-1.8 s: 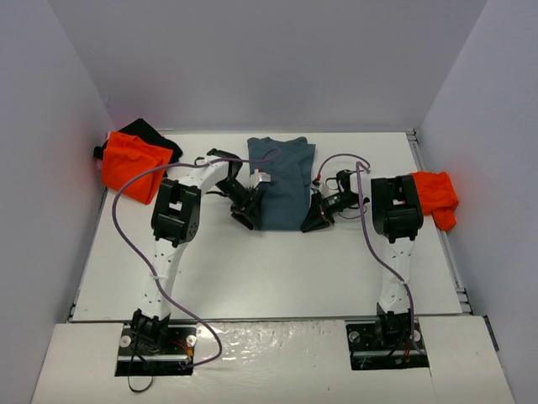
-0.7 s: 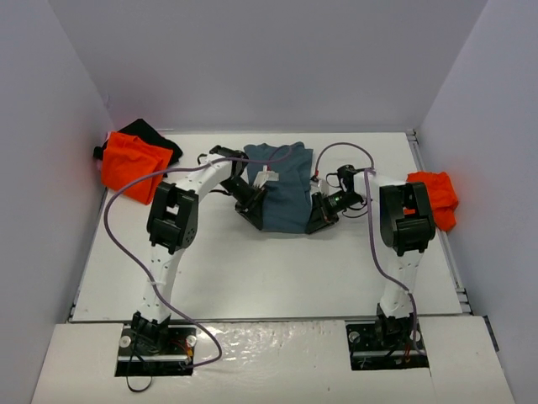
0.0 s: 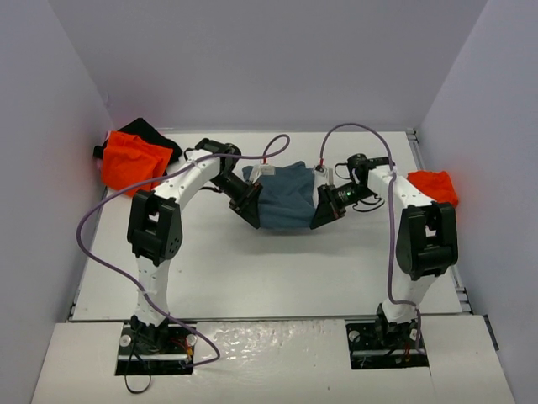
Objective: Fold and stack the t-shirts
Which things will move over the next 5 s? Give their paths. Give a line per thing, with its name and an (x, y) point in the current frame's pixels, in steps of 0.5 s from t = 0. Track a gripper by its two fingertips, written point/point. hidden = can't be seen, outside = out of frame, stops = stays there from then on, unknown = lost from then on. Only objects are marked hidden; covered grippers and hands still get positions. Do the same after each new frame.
blue-gray t-shirt: (283, 195) (281, 194) (279, 191) (276, 187) stops
robot's left gripper: (258, 228)/(259, 228) (263, 203)/(263, 204) (253, 193)/(254, 193) (245, 181)/(251, 183) (229, 142)/(237, 145) (242, 156)/(248, 157) (245, 172)/(252, 172) (242, 173)/(252, 174) (241, 196)/(251, 195) (244, 194)/(254, 192) (245, 195)/(253, 191)
robot's right gripper: (311, 227)/(312, 226) (303, 198)/(304, 198) (299, 195)/(300, 195) (300, 181)/(307, 179) (322, 134)/(324, 133) (285, 167)/(286, 166) (278, 188)/(279, 188) (277, 176)/(278, 175) (322, 132)/(324, 131) (322, 154)/(323, 153) (318, 177)/(319, 177)

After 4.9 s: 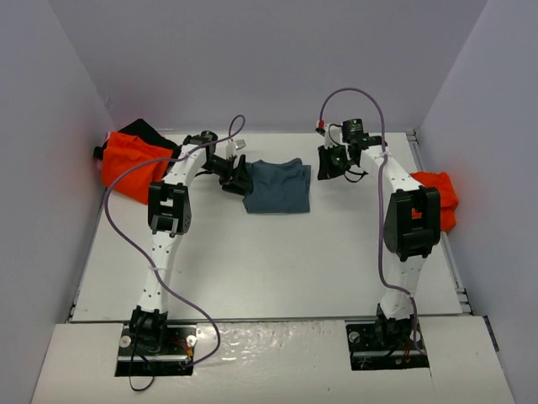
blue-gray t-shirt: (276, 187) (276, 187) (279, 186) (283, 186) (285, 186) (281, 189) (273, 192) (233, 179) (180, 161) (129, 153) (103, 156)
orange t-shirt: (134, 166) (134, 166) (134, 166) (134, 166) (134, 166) (134, 166) (134, 166) (133, 167) (131, 168) (123, 169) (115, 171)
robot's left gripper: (245, 195)/(253, 191) (243, 197)/(249, 192) (246, 196)/(254, 189) (257, 198)/(265, 191) (259, 198)/(267, 191) (259, 199)/(268, 191) (262, 199)/(264, 199) (248, 194)/(250, 193) (164, 158)/(167, 159) (100, 153)/(104, 154) (75, 158)/(92, 159)
robot's right gripper: (318, 178)/(319, 178) (317, 178)/(318, 177) (313, 179)/(314, 179) (311, 180)/(313, 179) (317, 181)/(318, 181) (318, 190)/(319, 190) (291, 200)/(292, 199) (299, 197)/(301, 197) (310, 195)/(311, 195) (308, 194)/(309, 194) (302, 197)/(308, 194)

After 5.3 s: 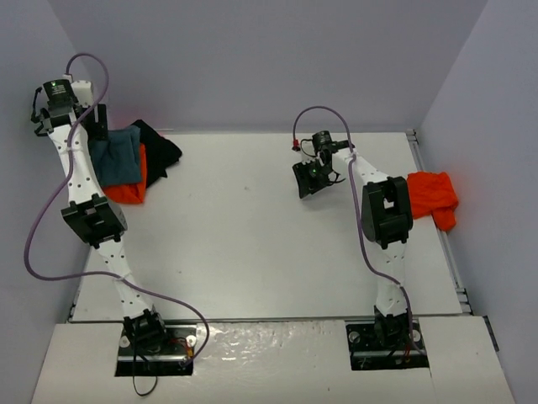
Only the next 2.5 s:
robot's left gripper: (76, 137)/(102, 137) (82, 90)/(96, 91) (168, 173)/(169, 173) (182, 167)/(185, 168) (181, 206)/(183, 206) (172, 217)/(173, 217)
robot's right gripper: (301, 196)/(310, 192) (327, 151)/(351, 138) (359, 181)/(361, 180) (355, 187)/(356, 186) (348, 191)/(362, 184) (348, 194)/(371, 185)

